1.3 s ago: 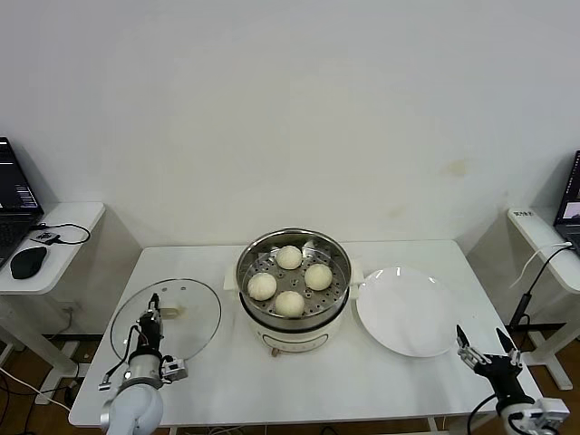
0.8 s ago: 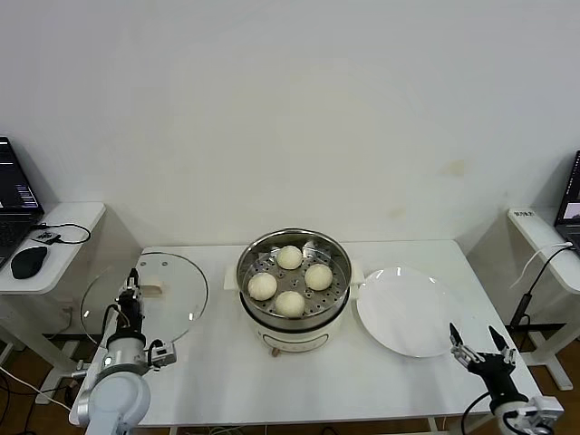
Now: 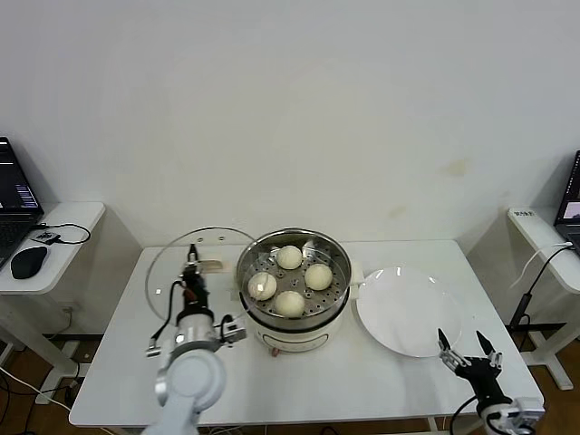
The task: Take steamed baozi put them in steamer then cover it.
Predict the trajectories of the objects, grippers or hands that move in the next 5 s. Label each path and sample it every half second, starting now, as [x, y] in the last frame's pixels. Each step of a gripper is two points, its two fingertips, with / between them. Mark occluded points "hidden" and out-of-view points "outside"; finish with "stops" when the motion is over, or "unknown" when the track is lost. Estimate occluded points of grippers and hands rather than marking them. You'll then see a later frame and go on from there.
glass lid with cream handle: [208, 278] [260, 268] [302, 268] [303, 271] [299, 272] [295, 272] stops
robot's left gripper: [192, 244]/[193, 246] [246, 233]/[247, 235] [288, 233]/[289, 236] [296, 237]/[297, 239] [289, 235]/[290, 237] [288, 238]/[288, 240] [289, 239]/[290, 242] [292, 236]/[293, 245] [289, 229]/[294, 253] [283, 230]/[291, 257] [261, 234]/[271, 261]
robot's right gripper: [479, 333]/[443, 329] [479, 338]/[443, 333] [482, 338]/[446, 333] [483, 340]/[447, 335] [483, 342]/[447, 337] [483, 342]/[447, 337] [481, 343]/[445, 338] [482, 344]/[445, 339] [483, 345]/[447, 340] [484, 346]/[447, 341] [478, 344]/[442, 340]

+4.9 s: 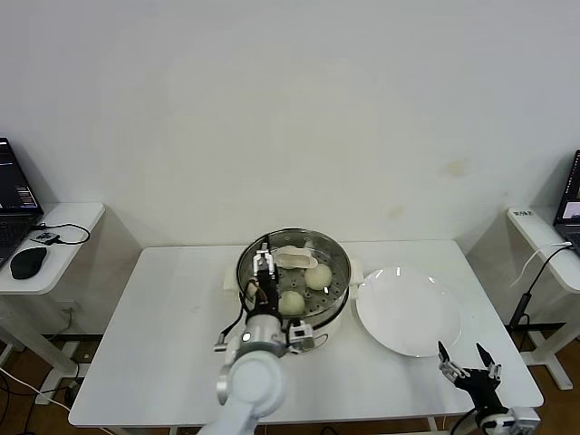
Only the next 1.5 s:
robot's left gripper: [270, 235]/[279, 263] [208, 226]/[232, 252] [155, 288]/[196, 299] [149, 326]/[191, 331]
robot's right gripper: [479, 346]/[443, 342] [469, 337]/[432, 336] [455, 334]/[417, 334] [447, 347]/[409, 346]

